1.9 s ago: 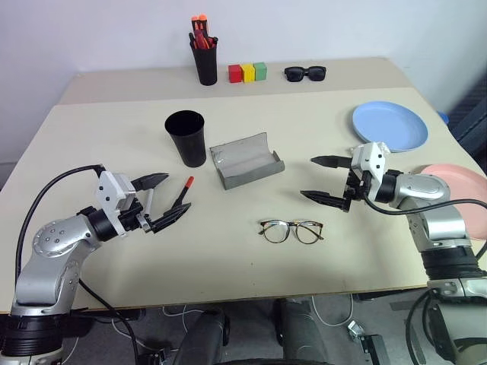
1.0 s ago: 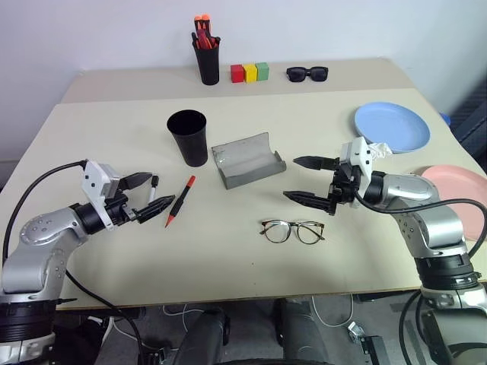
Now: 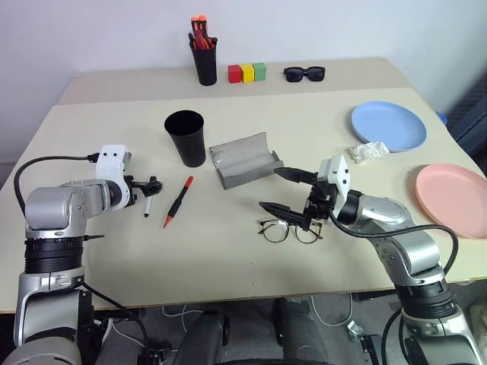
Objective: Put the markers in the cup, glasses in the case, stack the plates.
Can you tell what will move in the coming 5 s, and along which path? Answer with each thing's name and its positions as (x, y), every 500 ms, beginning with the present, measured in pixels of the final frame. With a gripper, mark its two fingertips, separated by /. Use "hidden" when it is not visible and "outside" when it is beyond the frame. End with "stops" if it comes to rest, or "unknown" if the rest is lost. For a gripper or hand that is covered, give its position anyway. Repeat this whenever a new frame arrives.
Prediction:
white marker with black cap: (149, 197) (147, 196) (119, 119) (152, 80) (172, 103) (179, 130) (183, 147) (183, 147) hidden (183, 147) hidden
red and black marker: (178, 202) (178, 202) (178, 202) (178, 202) (178, 202) (178, 202) (178, 202) (181, 202) (203, 143) (181, 79) (182, 98)
left gripper: (151, 185)/(162, 185) (151, 185)/(156, 185) (117, 102)/(121, 103) (147, 64)/(153, 66) (161, 98)/(173, 103) (157, 144)/(181, 156) (162, 191)/(188, 202) (176, 204)/(185, 207) (200, 146)/(205, 150) (179, 89)/(186, 92) (168, 83)/(184, 87)
right gripper: (273, 170)/(259, 203) (274, 173)/(260, 206) (275, 170)/(261, 202) (274, 166)/(260, 198) (278, 167)/(264, 200) (284, 170)/(272, 203) (284, 173)/(273, 208) (282, 174)/(271, 208) (278, 165)/(265, 199) (279, 158)/(265, 190) (279, 154)/(264, 186)

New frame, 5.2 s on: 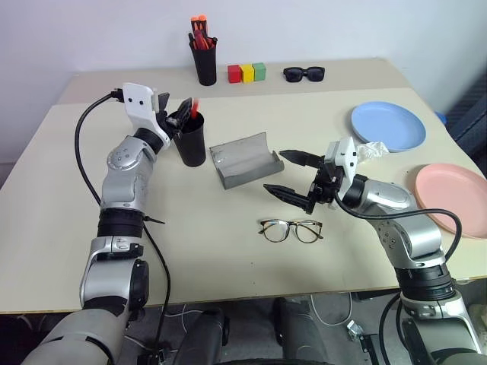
red and black marker: (193, 126) hidden (193, 141) stops
gray glasses case: (246, 161) (246, 161) (246, 161) (242, 167) (231, 181) (224, 195) stops
clear-lens eyeglasses: (291, 231) (291, 231) (291, 231) (291, 231) (291, 231) (291, 231) (291, 231) (291, 231) (291, 229) (278, 215) (223, 170)
left gripper: (169, 94)/(191, 98) (229, 97)/(255, 114) (249, 165)/(269, 177) (251, 180)/(256, 184) (235, 189)/(236, 201) (224, 199)/(220, 222) (204, 191)/(204, 226) (182, 192)/(188, 230) (180, 190)/(189, 227) (180, 187)/(189, 224) (174, 185)/(185, 221)
right gripper: (279, 153)/(263, 185) (282, 148)/(266, 180) (305, 144)/(285, 171) (305, 140)/(285, 169) (303, 142)/(283, 171) (301, 144)/(282, 175) (298, 182)/(288, 206) (293, 214)/(292, 229) (292, 219)/(291, 223) (281, 205)/(280, 208) (225, 163)/(224, 167)

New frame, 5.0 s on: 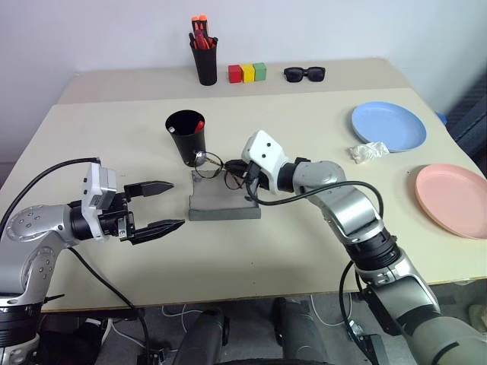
gray glasses case: (224, 195) (222, 198) (223, 197) (223, 197) (223, 197) (223, 197) (223, 198) (224, 200) (224, 202) (226, 207) (231, 219)
clear-lens eyeglasses: (223, 170) (228, 197) (224, 205) (224, 203) (224, 203) (224, 203) (225, 204) (225, 207) (225, 209) (225, 210) hidden
left gripper: (174, 185)/(185, 221) (174, 184)/(186, 221) (180, 163)/(196, 195) (220, 138)/(234, 154) (226, 156)/(229, 158) (218, 167)/(220, 169) (221, 153)/(224, 156) (221, 166)/(223, 169) (217, 173)/(219, 175) (211, 176)/(214, 179) (214, 198)/(218, 201)
right gripper: (225, 163)/(224, 167) (231, 189)/(229, 192) (230, 155)/(215, 185) (250, 141)/(230, 170) (250, 148)/(231, 176) (248, 148)/(229, 176) (246, 150)/(228, 179) (246, 149)/(227, 179) stops

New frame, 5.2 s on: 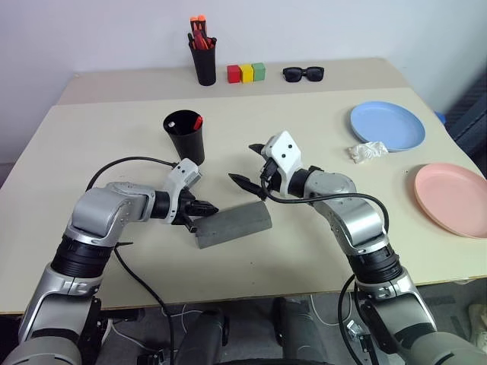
pink plate: (460, 201) (460, 201) (460, 201) (469, 195) (453, 154) (407, 120) (383, 123) stops
crumpled white tissue: (368, 152) hidden (368, 152) (368, 152) (368, 152) (366, 151) (362, 150) (357, 148) (364, 138) (378, 129) (379, 129)
left gripper: (215, 207)/(219, 210) (216, 174)/(229, 187) (228, 146)/(242, 173) (227, 143)/(240, 173) (226, 140)/(242, 167) (226, 135)/(246, 160) (224, 133)/(244, 158) (223, 132)/(243, 157) (222, 134)/(242, 158) (219, 136)/(239, 161) (204, 157)/(221, 185)
right gripper: (248, 146)/(228, 174) (310, 126)/(284, 149) (404, 158)/(380, 177) (434, 173)/(422, 183) (422, 151)/(420, 156) (389, 119)/(382, 127) (371, 124)/(356, 134) (361, 140)/(348, 148) (365, 135)/(361, 141) (376, 127)/(370, 139) (342, 145)/(336, 168)

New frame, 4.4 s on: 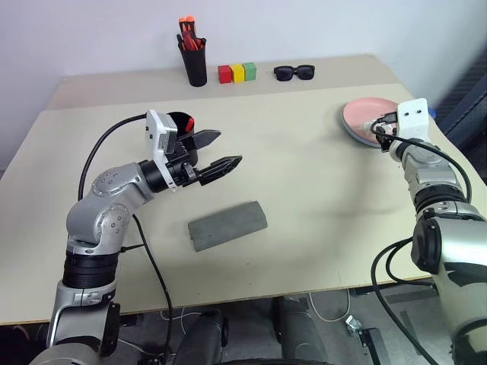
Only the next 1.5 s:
left gripper: (221, 132)/(242, 157) (207, 153)/(225, 180) (193, 173)/(208, 203) (184, 188)/(196, 222)
right gripper: (383, 123)/(377, 133) (349, 142)/(343, 162) (315, 160)/(309, 192) (289, 173)/(282, 213)

